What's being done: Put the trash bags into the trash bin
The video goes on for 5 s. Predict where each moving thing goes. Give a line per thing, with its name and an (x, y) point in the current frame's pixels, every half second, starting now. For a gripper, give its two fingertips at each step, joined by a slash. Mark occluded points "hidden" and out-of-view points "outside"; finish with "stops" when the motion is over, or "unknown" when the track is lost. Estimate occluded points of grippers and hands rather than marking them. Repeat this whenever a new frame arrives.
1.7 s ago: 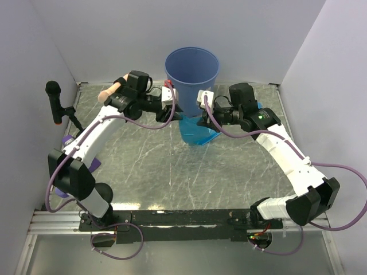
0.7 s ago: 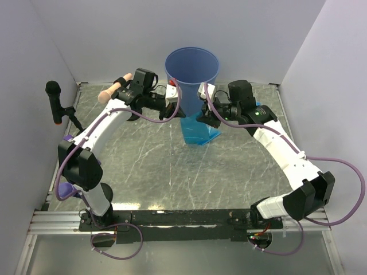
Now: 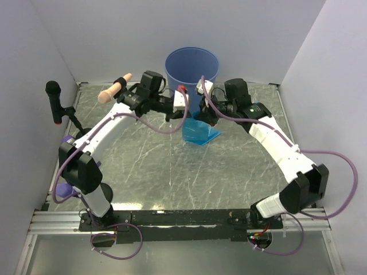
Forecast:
robot's left gripper: (192, 117)/(192, 117) (193, 115)/(193, 115) (193, 109)/(193, 109) (190, 111)/(190, 111) (190, 108)/(190, 108) (189, 109)/(189, 109) (187, 106)/(187, 106) (187, 108)/(187, 108) (187, 112)/(187, 112) (184, 108)/(184, 108) (183, 110)/(183, 110)
robot's right gripper: (195, 118)/(195, 118) (196, 114)/(196, 114) (193, 115)/(193, 115) (193, 112)/(193, 112) (189, 111)/(189, 111) (190, 108)/(190, 108) (188, 111)/(188, 111) (188, 110)/(188, 110) (186, 108)/(186, 108) (185, 111)/(185, 111) (182, 113)/(182, 113)

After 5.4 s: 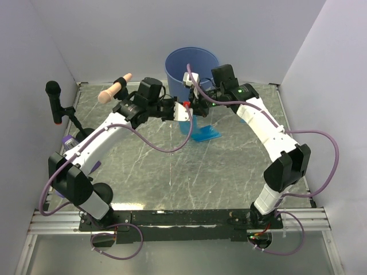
unfolded blue trash bag: (196, 127) (194, 128) (193, 128) (198, 128) (196, 128) (194, 125) (194, 122) (193, 118) (194, 116) (192, 119) (191, 121)
robot's left gripper: (184, 111)/(184, 111) (185, 109)/(185, 109) (182, 111)/(182, 111) (183, 106)/(183, 106) (182, 105)/(182, 105) (182, 105)/(182, 105) (181, 106)/(181, 106) (177, 101)/(177, 101) (180, 99)/(180, 99) stops
robot's right gripper: (185, 113)/(185, 113) (185, 111)/(185, 111) (182, 111)/(182, 111) (182, 114)/(182, 114) (184, 113)/(184, 113) (185, 106)/(185, 106) (184, 98)/(185, 97) (195, 87)/(201, 79) (192, 98)/(196, 90) (181, 103)/(184, 97) (180, 99)/(181, 96)

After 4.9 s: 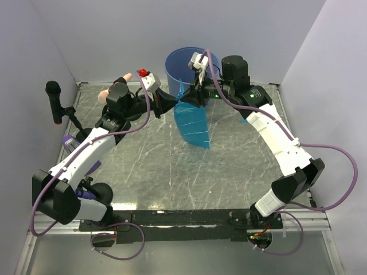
robot's left gripper: (181, 101)/(181, 101) (180, 101)/(180, 101) (181, 102)/(181, 102) (181, 102)/(181, 102) (170, 94)/(172, 99) (175, 95)/(175, 99) (182, 98)/(183, 101) (182, 98)/(182, 98) (179, 96)/(179, 96) stops

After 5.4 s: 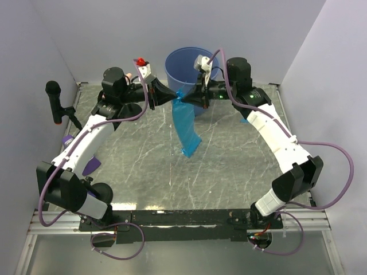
unfolded blue trash bag: (185, 122) (185, 121) (185, 122) (185, 122) (185, 122) (185, 124) (186, 132) (188, 140) (191, 151) (192, 155) (192, 157)
robot's left gripper: (178, 95)/(178, 95) (177, 94)/(177, 94) (178, 96)/(178, 96) (177, 96)/(177, 96) (175, 94)/(175, 94) (178, 98)/(178, 99) (176, 99)/(176, 99) (176, 96)/(176, 97) (175, 101)/(175, 101) (162, 129)/(167, 136) (156, 132)/(164, 136)
robot's right gripper: (181, 100)/(181, 100) (183, 100)/(184, 97) (177, 94)/(178, 91) (176, 94)/(176, 94) (181, 97)/(181, 96) (174, 95)/(175, 93) (175, 93)/(175, 93) (178, 91)/(179, 90) (178, 96)/(180, 92) (198, 159)/(199, 150) (188, 164)/(188, 156)

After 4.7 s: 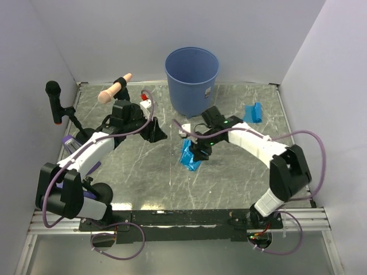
unfolded blue trash bag: (192, 155) (193, 158) (193, 156) (193, 155) (193, 154) (193, 154) (193, 154) (191, 147) (189, 135) (187, 128) (187, 127)
robot's left gripper: (161, 130)/(167, 136) (156, 131)/(164, 136) (156, 131)/(163, 135) (171, 140)/(176, 144) (185, 146)/(189, 148) (180, 146)/(186, 148) (180, 151)/(184, 152) (183, 154)/(183, 154) (181, 125)/(181, 125) (183, 104)/(183, 104) (184, 106)/(184, 106)
robot's right gripper: (194, 161)/(194, 152) (189, 163)/(189, 156) (189, 157)/(189, 157) (189, 143)/(189, 143) (196, 137)/(198, 133) (197, 134)/(201, 129) (198, 133)/(201, 129) (197, 133)/(201, 129) (192, 125)/(196, 117) (184, 112)/(189, 102) (184, 107)/(189, 97)

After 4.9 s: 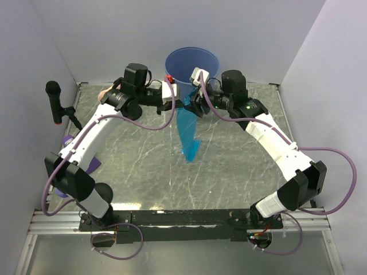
robot's left gripper: (185, 106)/(185, 106) (182, 110)/(182, 110) (183, 109)/(183, 109) (183, 109)/(183, 109) (184, 111)/(184, 111) (176, 105)/(175, 116) (180, 98)/(180, 103) (186, 98)/(187, 106) (188, 102)/(188, 104) (188, 100)/(188, 100) (187, 96)/(187, 96)
robot's right gripper: (184, 107)/(189, 97) (185, 105)/(189, 95) (182, 111)/(184, 101) (182, 111)/(184, 102) (180, 107)/(180, 107) (185, 105)/(185, 105) (187, 106)/(187, 106) (185, 102)/(185, 102) (186, 99)/(186, 99) (187, 99)/(187, 99) (192, 106)/(192, 106)

